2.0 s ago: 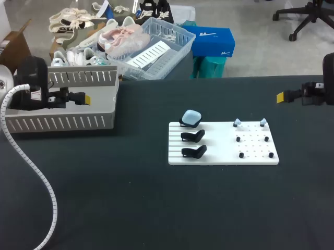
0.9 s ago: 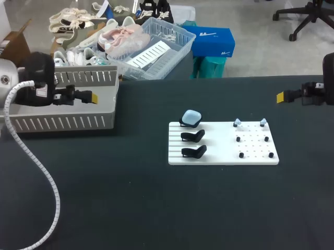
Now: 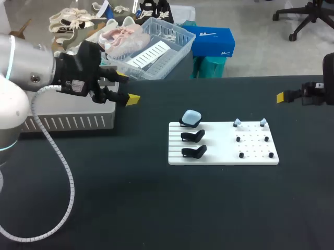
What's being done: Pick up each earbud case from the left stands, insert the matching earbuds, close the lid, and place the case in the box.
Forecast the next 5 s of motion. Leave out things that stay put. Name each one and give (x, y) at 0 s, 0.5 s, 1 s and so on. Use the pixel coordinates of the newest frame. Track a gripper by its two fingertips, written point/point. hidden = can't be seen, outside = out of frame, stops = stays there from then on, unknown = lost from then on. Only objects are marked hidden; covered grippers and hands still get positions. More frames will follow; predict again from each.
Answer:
light blue earbud case: (192, 117) (192, 117) (192, 117) (192, 117) (192, 117) (192, 117) (192, 117) (192, 117) (192, 117) (192, 117) (191, 106)
robot's left gripper: (127, 81)/(138, 100) (146, 83)/(150, 104) (160, 93)/(161, 114) (171, 102)/(169, 122) (177, 105)/(179, 124) (183, 109)/(185, 125) (186, 113)/(187, 124) (187, 115)/(189, 124) (188, 116)/(189, 123) (188, 117)/(189, 122) (188, 110)/(188, 115)

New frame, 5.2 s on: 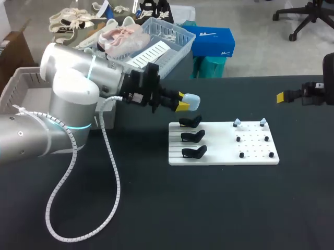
light blue earbud case: (190, 102) (194, 101) (194, 106) (194, 106) (198, 109) (205, 116) (208, 121) stops
robot's left gripper: (188, 102)/(188, 107) (192, 100)/(192, 107) (192, 105)/(192, 112) (192, 105)/(192, 112) (197, 111)/(197, 118) (203, 116)/(204, 122) (205, 121)/(206, 128) stops
robot's right gripper: (279, 100)/(302, 102) (279, 100)/(302, 102) (279, 100)/(302, 102) (279, 100)/(302, 102) (279, 100)/(302, 102) (279, 101)/(302, 102) (263, 112)/(286, 109) (240, 124)/(262, 119) (220, 129)/(243, 123) (214, 129)/(236, 123) (213, 128)/(235, 123)

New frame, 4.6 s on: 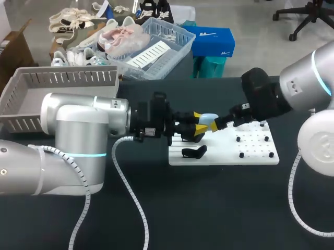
robot's right gripper: (214, 129)/(235, 123) (213, 128)/(235, 123) (212, 128)/(234, 123) (213, 127)/(234, 122) (213, 126)/(235, 122) (213, 121)/(235, 116) (224, 111)/(246, 105) (252, 115)/(277, 108) (258, 120)/(285, 111) (259, 120)/(279, 113) (259, 123)/(273, 118)

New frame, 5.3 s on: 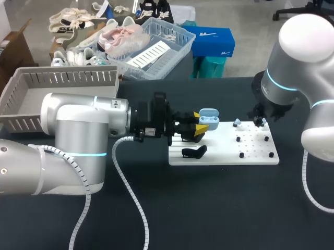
robot's right gripper: (260, 124)/(273, 119) (260, 124)/(272, 120) (260, 125)/(271, 121) (260, 125)/(269, 121) (260, 124)/(268, 122) (262, 124)/(266, 122) (264, 120)/(268, 118) (265, 106)/(269, 104) (254, 98)/(258, 95) (238, 107)/(243, 104) (219, 112)/(224, 109)

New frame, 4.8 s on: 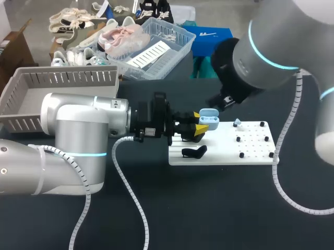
light blue earbud: hidden (217, 116) (224, 116) (230, 116) (231, 115) (228, 114) (222, 111) (220, 111) (220, 108) (218, 109) (216, 111)
robot's right gripper: (223, 107)/(228, 105) (215, 116)/(220, 114) (223, 108)/(228, 107) (228, 119)/(234, 118) (230, 118)/(235, 117) (234, 114)/(239, 114) (222, 113)/(228, 113) (219, 111)/(224, 111) (218, 108)/(224, 108) (218, 109)/(224, 111) (214, 111)/(219, 112)

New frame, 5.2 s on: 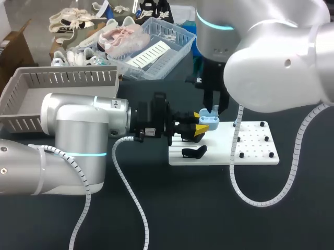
light blue earbud: (215, 111) (215, 112) (214, 114) (214, 115) (214, 115) (214, 116) (214, 119) stops
robot's right gripper: (214, 111)/(219, 112) (214, 112)/(219, 113) (213, 115)/(219, 116) (213, 116)/(219, 117) (214, 117)/(219, 117) (210, 118)/(221, 119) (213, 103)/(229, 108) (241, 102)/(258, 109) (248, 108)/(269, 116) (241, 114)/(257, 118) (236, 120)/(250, 122)

